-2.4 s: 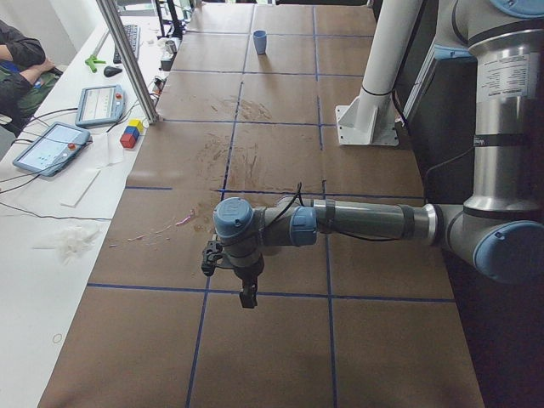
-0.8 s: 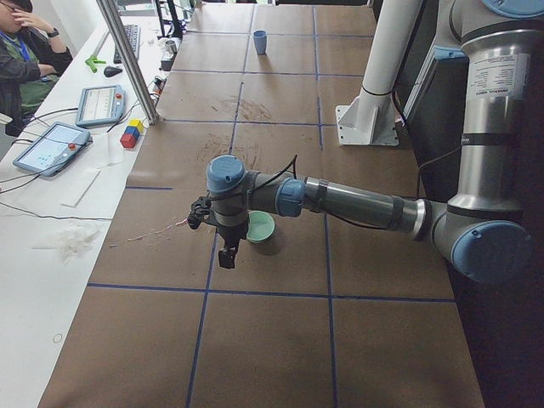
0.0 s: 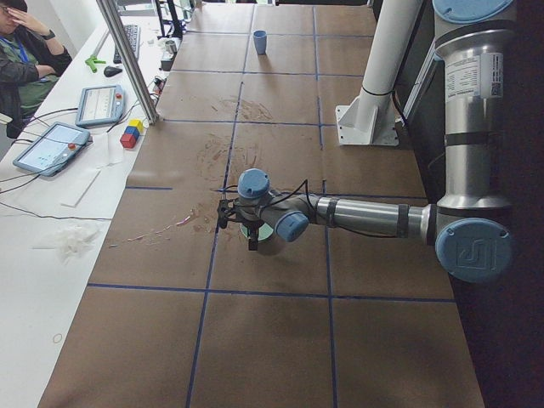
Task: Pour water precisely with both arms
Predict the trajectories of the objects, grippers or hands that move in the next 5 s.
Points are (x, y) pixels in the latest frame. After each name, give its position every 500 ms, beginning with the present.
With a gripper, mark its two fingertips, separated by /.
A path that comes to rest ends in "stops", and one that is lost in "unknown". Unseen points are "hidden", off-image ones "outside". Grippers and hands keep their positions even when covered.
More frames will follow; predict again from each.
light green bowl: (258, 227) (258, 227) (258, 227) (258, 227) (255, 223) (249, 202) (243, 158) (247, 141) (251, 125) (253, 119) (253, 119)
robot's left gripper: (253, 246)/(253, 222) (260, 247)/(258, 225) (261, 248)/(259, 232) (260, 243)/(260, 239) (260, 240)/(259, 238) (249, 216)/(249, 215) (246, 168)/(246, 167) (255, 137)/(255, 136) (258, 127)/(257, 126) (259, 131)/(257, 123) (262, 126)/(261, 111)

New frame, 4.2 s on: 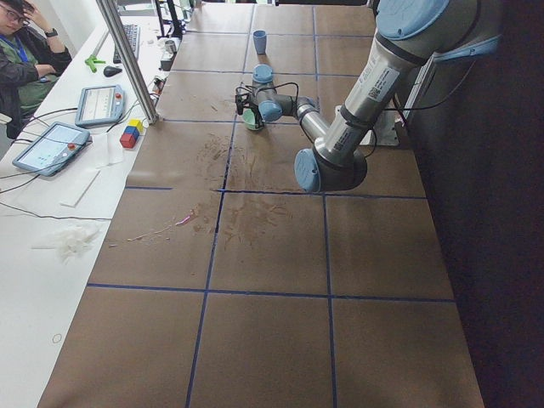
robot's left gripper: (258, 127)/(258, 126) (260, 130)/(258, 119) (264, 126)/(264, 111) (264, 134)/(267, 119) stops
robot's right gripper: (279, 7)/outside (278, 7)/outside (274, 6)/outside (270, 11)/(267, 5) (270, 27)/(269, 21) (274, 37)/(273, 30) (274, 42)/(273, 34) (273, 47)/(272, 38) (268, 50)/(268, 41) stops

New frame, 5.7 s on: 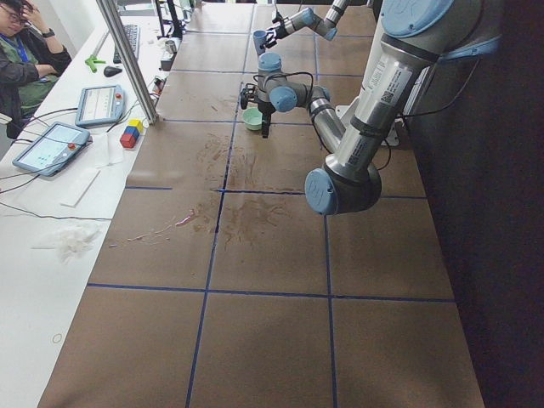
blue cup: (260, 42) (259, 41) (257, 41) (256, 40) (252, 43) (248, 46) (243, 49) (244, 61) (246, 73) (247, 83) (248, 86)
robot's right gripper: (261, 48)/(262, 39) (261, 47)/(261, 37) (258, 47)/(259, 38) (256, 46)/(256, 38) (253, 45)/(253, 36) (248, 48)/(246, 38) (244, 57)/(241, 46) (244, 72)/(240, 60) (247, 87)/(243, 73) (249, 93)/(244, 77) (249, 96)/(244, 80)

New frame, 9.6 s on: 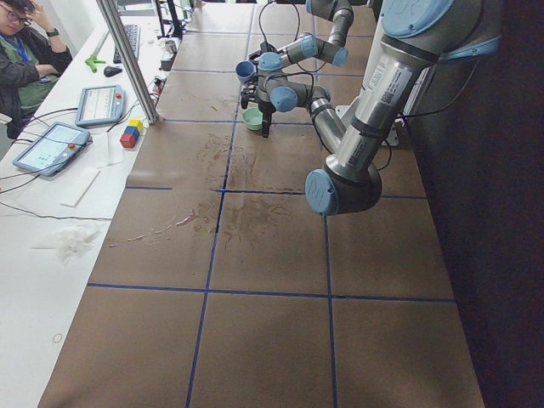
blue cup: (246, 72) (248, 61) (251, 50) (254, 39) (257, 39) stops
robot's right gripper: (246, 85)/(243, 70) (243, 73)/(242, 62) (248, 53)/(248, 43) (253, 45)/(254, 36) (256, 47)/(256, 39) (258, 43)/(258, 35) stops

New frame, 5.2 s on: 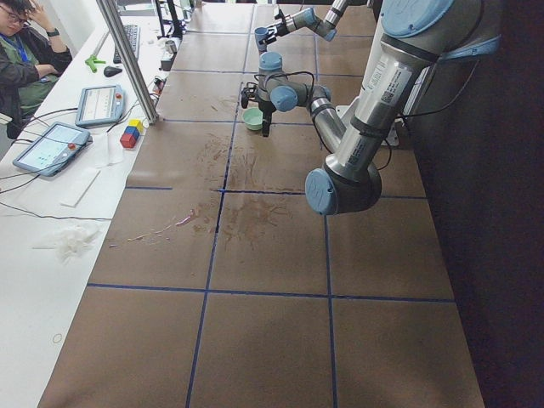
robot's right gripper: (260, 44)/(261, 36) (261, 44)/(261, 35) (262, 43)/(262, 35) (267, 41)/(267, 33) (275, 35)/(274, 28) (284, 33)/(281, 26) (279, 24)/(276, 18) (274, 12)/(271, 7) (277, 15)/(276, 11) (275, 13)/(275, 8) (274, 1)/outside

